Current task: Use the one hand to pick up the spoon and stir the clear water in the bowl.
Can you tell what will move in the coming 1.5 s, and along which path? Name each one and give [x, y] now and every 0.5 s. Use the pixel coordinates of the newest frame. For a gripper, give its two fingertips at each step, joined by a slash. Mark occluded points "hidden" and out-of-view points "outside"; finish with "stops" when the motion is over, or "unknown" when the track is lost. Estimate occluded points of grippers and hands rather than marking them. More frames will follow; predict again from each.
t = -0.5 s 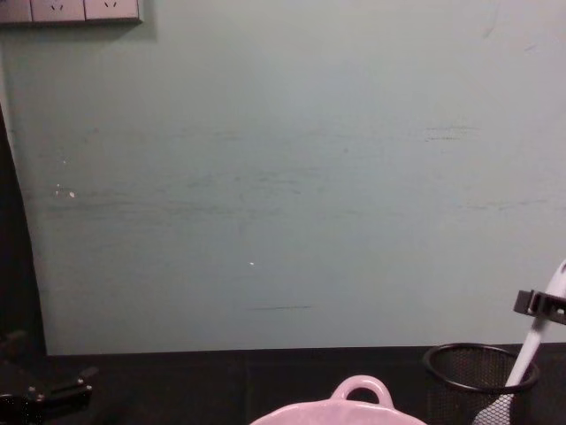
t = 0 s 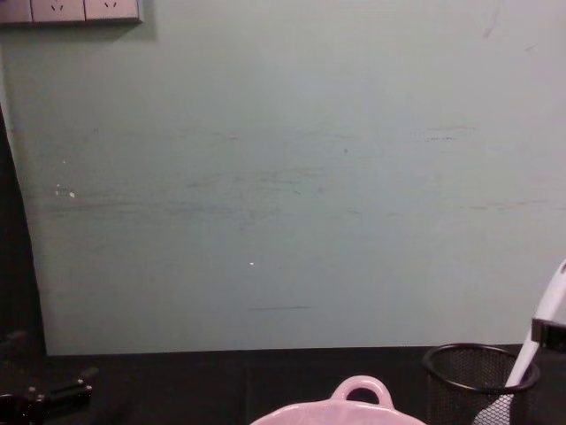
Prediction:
robot's right gripper: [539, 331]/outside outside outside outside

